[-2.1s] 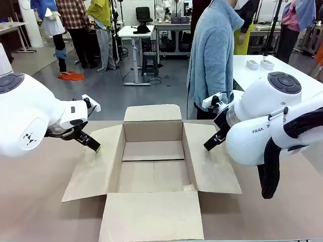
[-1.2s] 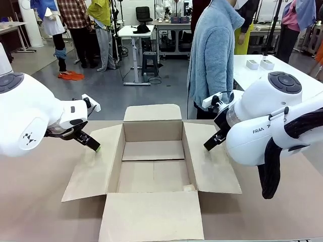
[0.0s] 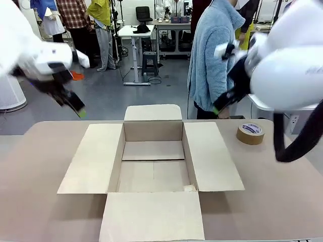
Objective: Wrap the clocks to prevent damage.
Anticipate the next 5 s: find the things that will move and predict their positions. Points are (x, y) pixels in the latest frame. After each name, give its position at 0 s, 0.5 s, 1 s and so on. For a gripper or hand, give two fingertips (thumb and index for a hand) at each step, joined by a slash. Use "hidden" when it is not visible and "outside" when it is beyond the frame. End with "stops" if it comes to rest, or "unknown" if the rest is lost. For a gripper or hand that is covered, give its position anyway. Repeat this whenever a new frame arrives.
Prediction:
small white clock: hidden hidden hidden (253, 65) hidden (254, 64) (254, 64) hidden hidden (253, 65) (259, 69)
small white clock: hidden (267, 65) (267, 65) (267, 65) hidden (269, 65) hidden hidden (282, 79) stops
hand on the left: (229, 118)/(226, 123) (229, 117)/(226, 123) (231, 109)/(228, 114) (238, 89)/(235, 95) outside (272, 62)/(277, 66) (275, 64)/(278, 68) (284, 71)/(286, 73) (289, 78)/(293, 80) (275, 80)/(278, 84) (264, 79)/(264, 85)
hand on the right: outside outside outside outside outside (249, 66)/(255, 60) (249, 67)/(256, 62) outside outside (249, 63)/(255, 62) (254, 68)/(262, 65)
robot's left gripper: (85, 119)/(68, 109) (60, 80)/(41, 70) (62, 86)/(44, 75) (66, 75)/(55, 68) (55, 75)/(58, 66) (39, 84)/(44, 77) (36, 86)/(40, 79) (40, 87)/(42, 82) (40, 85)/(41, 82) (39, 84)/(39, 84) (37, 84)/(37, 84)
robot's right gripper: (234, 103)/(214, 114) (253, 74)/(227, 87) (252, 77)/(227, 89) (245, 55)/(233, 66) (262, 68)/(264, 75) (285, 86)/(284, 92) (289, 94)/(286, 100) (286, 94)/(284, 99) (283, 97)/(282, 98) (281, 99)/(281, 100) (278, 104)/(277, 104)

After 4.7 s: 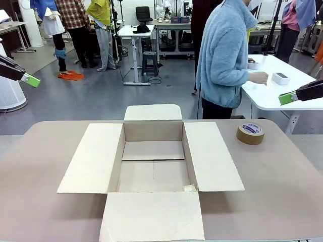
small white clock: (253, 65) (263, 72) (271, 78) hidden hidden hidden hidden hidden hidden hidden hidden
hand on the left: (265, 80)/(267, 85) (263, 78)/(261, 85) (260, 77)/(257, 85) outside outside outside outside outside outside (264, 59)/(267, 62) outside
hand on the right: (249, 63)/(255, 62) (258, 71)/(267, 68) (264, 78)/(276, 73) outside outside outside outside outside outside outside outside
robot's left gripper: (39, 84)/(39, 84) (37, 85)/(37, 85) (49, 84)/(49, 84) (86, 102)/(86, 102) (75, 121)/(75, 121) (80, 122)/(80, 121) (93, 133)/(93, 133) (95, 148)/(95, 148) (92, 157)/(92, 156) (95, 160)/(94, 160) (98, 162)/(98, 162)
robot's right gripper: (280, 101)/(280, 101) (277, 104)/(277, 104) (262, 103)/(262, 103) (210, 124)/(210, 124) (215, 134)/(215, 134) (215, 133)/(214, 133) (209, 143)/(208, 143) (212, 154)/(212, 154) (217, 161)/(216, 161) (215, 164)/(215, 164) (214, 162)/(214, 162)

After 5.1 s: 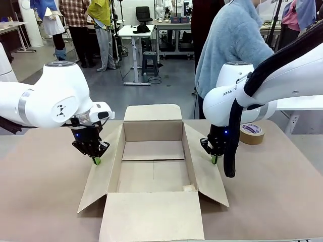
hand on the left: outside outside (266, 55)/(270, 59) (249, 60)/(251, 65) outside outside outside outside outside outside outside

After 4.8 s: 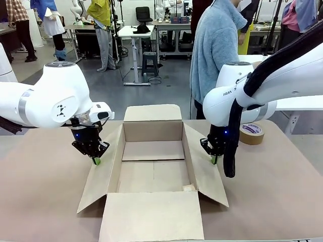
hand on the right: (255, 67)/(262, 64) outside outside outside (249, 62)/(258, 60) (255, 66)/(263, 66) (253, 67)/(260, 68) outside outside outside outside

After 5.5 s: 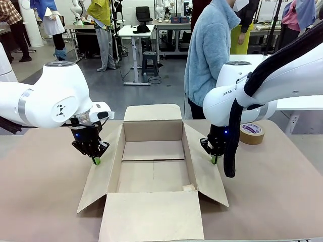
small white clock: hidden hidden (218, 81) (196, 80) (175, 80) (157, 106) (153, 154) (152, 163) stops
small white clock: hidden hidden hidden hidden (170, 83) (156, 114) (152, 162) (152, 171) stops
clear bubble wrap sheet: hidden hidden (220, 81) (197, 79) (175, 78) (157, 105) (152, 152) (152, 160) (153, 159) stops
hand on the left: outside outside (210, 77)/(211, 84) (188, 74)/(185, 81) (165, 71)/(159, 78) (144, 93)/(135, 102) (141, 140)/(132, 148) (136, 140)/(129, 147) (130, 128)/(126, 135) (126, 119)/(124, 125) outside
hand on the right: outside outside (208, 72)/(218, 75) (198, 73)/(204, 79) (188, 75)/(191, 82) (172, 94)/(180, 106) (162, 136)/(169, 147) (170, 137)/(174, 146) (182, 127)/(185, 134) (190, 118)/(192, 123) (186, 113)/(188, 119)
robot's left gripper: (98, 162)/(97, 162) (98, 162)/(97, 162) (98, 162)/(97, 162) (98, 162)/(97, 162) (98, 162)/(97, 162) (98, 162)/(97, 162) (98, 162)/(97, 162) (98, 162)/(97, 162) (91, 150)/(91, 150) (47, 127)/(47, 127) (41, 125)/(41, 125)
robot's right gripper: (214, 162)/(214, 162) (214, 162)/(214, 162) (214, 162)/(214, 162) (214, 162)/(214, 162) (214, 162)/(214, 162) (214, 162)/(214, 162) (214, 162)/(214, 162) (214, 162)/(214, 162) (227, 152)/(226, 152) (267, 128)/(267, 128) (273, 128)/(272, 128)

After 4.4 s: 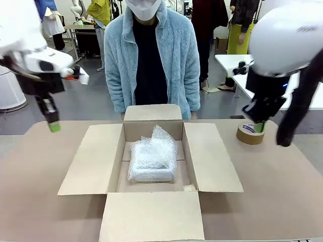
hand on the left: (126, 119)/(124, 125) outside outside outside outside outside outside outside outside (131, 115)/(127, 120) (129, 125)/(123, 131)
hand on the right: (191, 118)/(193, 124) (187, 114)/(189, 120) (182, 109)/(185, 116) (178, 106)/(181, 113) (177, 106)/(179, 114) (176, 107)/(178, 114) (176, 107)/(178, 114) (173, 104)/(176, 111) (164, 103)/(167, 109) (157, 120)/(156, 127) (153, 126)/(158, 137)
robot's left gripper: (56, 130)/(56, 130) (39, 124)/(39, 124) (45, 125)/(45, 125) (50, 118)/(50, 118) (38, 125)/(38, 125) (36, 127)/(36, 127) (24, 138)/(25, 138) stops
robot's right gripper: (259, 130)/(259, 131) (273, 128)/(273, 128) (271, 127)/(271, 127) (275, 133)/(275, 133) (291, 145)/(291, 145) (284, 133)/(284, 133) (281, 141)/(281, 141) stops

